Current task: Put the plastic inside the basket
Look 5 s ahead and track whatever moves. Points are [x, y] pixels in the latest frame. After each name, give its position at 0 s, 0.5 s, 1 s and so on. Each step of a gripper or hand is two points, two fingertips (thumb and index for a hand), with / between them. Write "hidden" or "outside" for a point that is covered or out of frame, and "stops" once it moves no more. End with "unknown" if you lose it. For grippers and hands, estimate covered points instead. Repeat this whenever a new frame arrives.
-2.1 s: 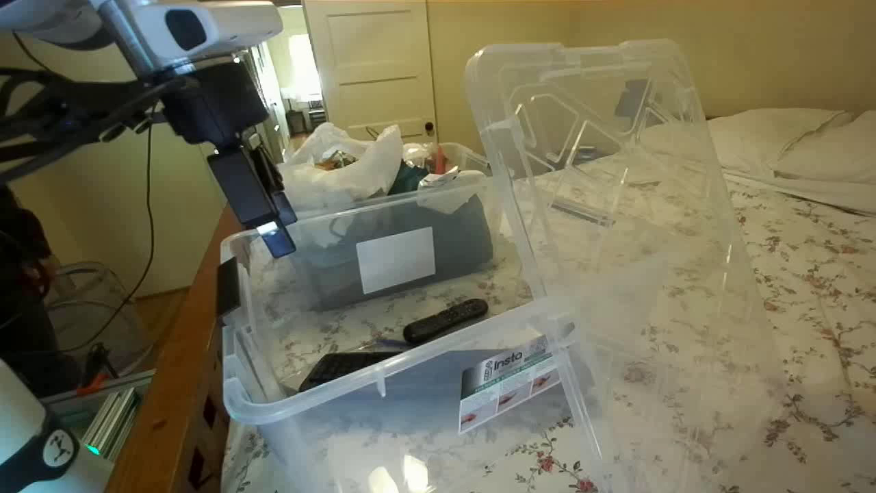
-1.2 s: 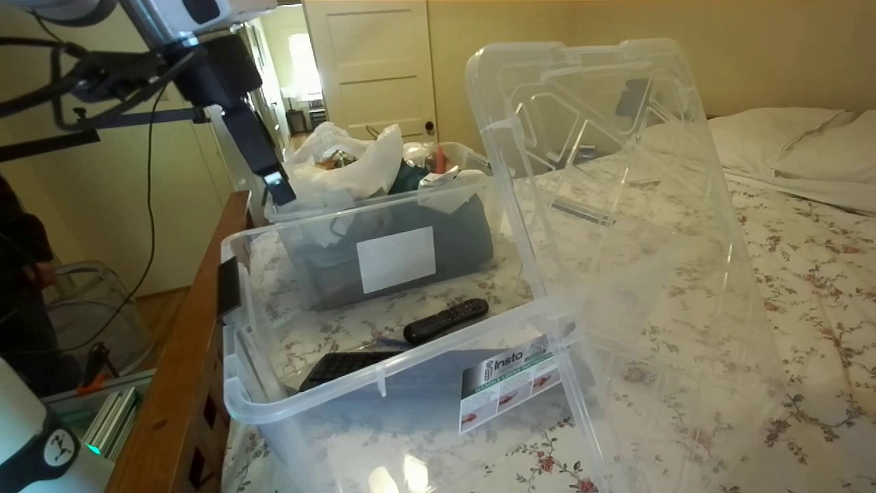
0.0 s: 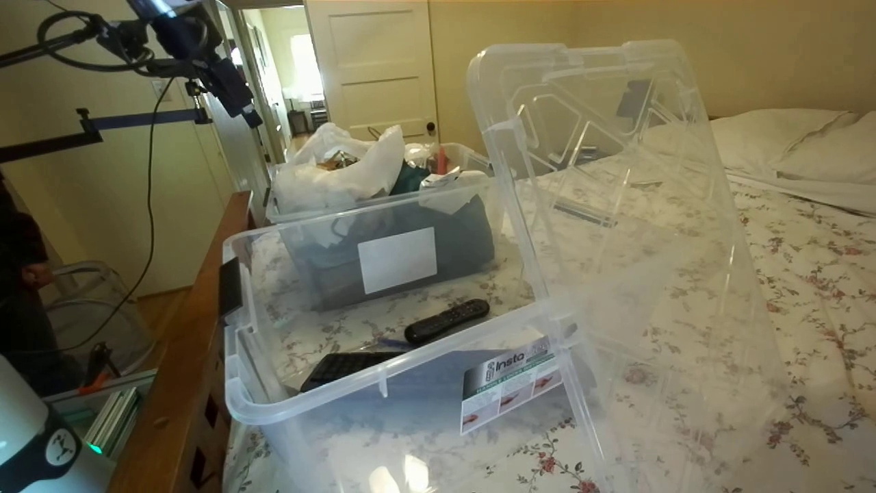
white handheld controller: hidden hidden hidden hidden [12, 208] [16, 210] [29, 213] [46, 221] [52, 227] [44, 220] [14, 204]
hand on the left: outside outside outside outside [11, 200]/[27, 220] [14, 205]/[34, 218] [27, 211]/[51, 219] [46, 218]/[71, 228] [50, 226]/[77, 236] [39, 219]/[67, 232] [9, 196]/[31, 218]
hand on the right: [51, 277]/[40, 288] outside outside outside [118, 270]/[109, 282] stops
gripper: [258, 124]/[239, 115] [277, 113]/[254, 105] [337, 108]/[313, 106] [344, 118]/[322, 119] [350, 118]/[330, 119] [371, 138]/[361, 137] [377, 136]/[371, 138] [368, 142]/[367, 154] [379, 143]/[377, 156] [400, 150]/[395, 161] [386, 140]/[383, 142]

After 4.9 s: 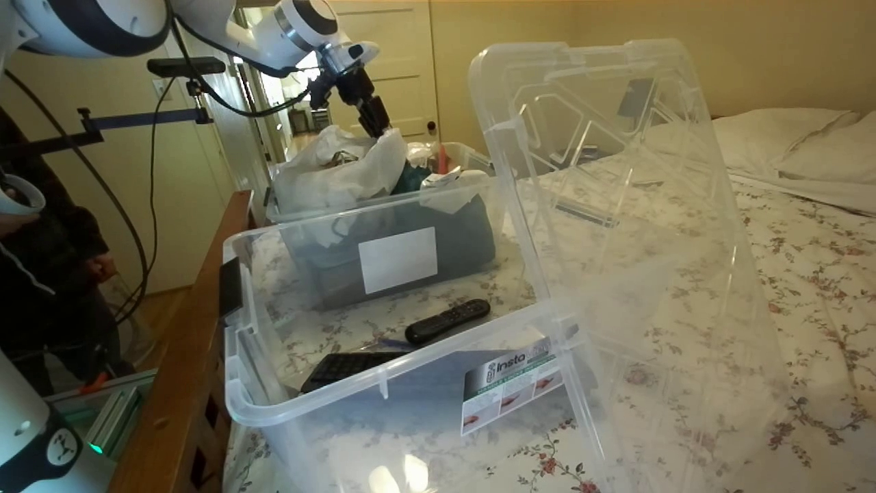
white plastic bag: [338, 185] [338, 183] [338, 183] [338, 183] [337, 185] [335, 186] [337, 185] [337, 160] [337, 147] [342, 114] [376, 95]
white handheld controller: [16, 200] [9, 213] [3, 200] [10, 235] [10, 239] [10, 242] hidden hidden hidden hidden hidden
hand on the left: [11, 190]/[33, 214] [6, 210]/[27, 230] outside [7, 230]/[20, 251] [6, 233]/[24, 253] [6, 237]/[27, 256] outside outside outside outside outside
gripper: [393, 144]/[388, 148] [372, 141]/[372, 141] [375, 138]/[373, 138] [375, 142]/[374, 141] [376, 165]/[376, 162] [390, 162]/[385, 160] [380, 159]/[380, 159] [359, 88]/[359, 88] [363, 73]/[362, 73] outside outside

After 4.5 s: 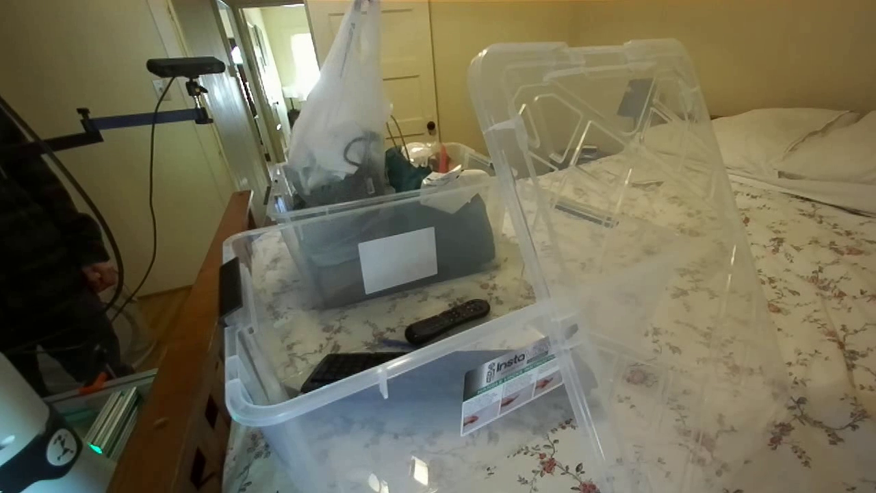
white plastic bag: [339, 115] [374, 96] [409, 78] [467, 47] [467, 70] [605, 75] [547, 114] [516, 166] [543, 215] [529, 234] [515, 253]
clear plastic lid: [634, 264] [634, 264] [634, 264] [635, 264] [636, 263] [666, 248] [651, 257] [637, 274] stops
gripper: [376, 1]/[376, 1] outside outside outside outside outside outside outside outside [547, 92]/[547, 92] [497, 158]/[498, 158]

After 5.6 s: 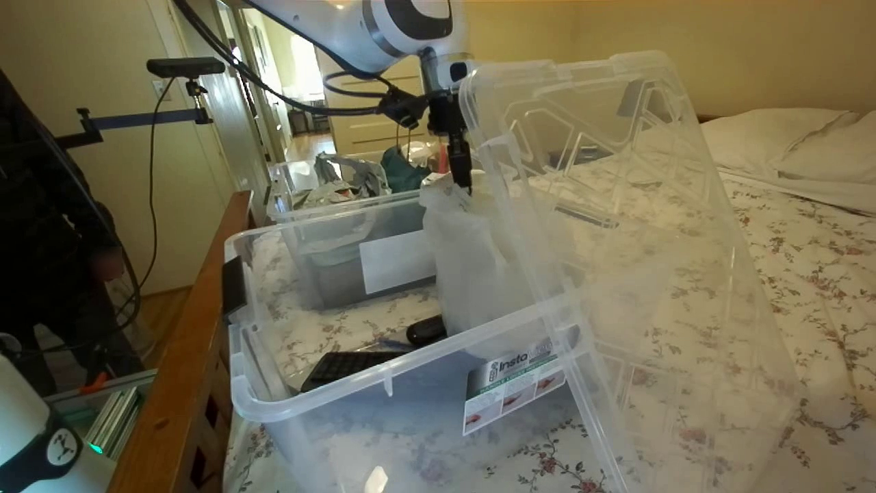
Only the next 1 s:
hand on the right: [123, 263]/[114, 278] [132, 265]/[122, 277] [146, 275]/[140, 289]
gripper: [469, 211]/[469, 211] [496, 230]/[497, 230] [525, 96]/[529, 108]

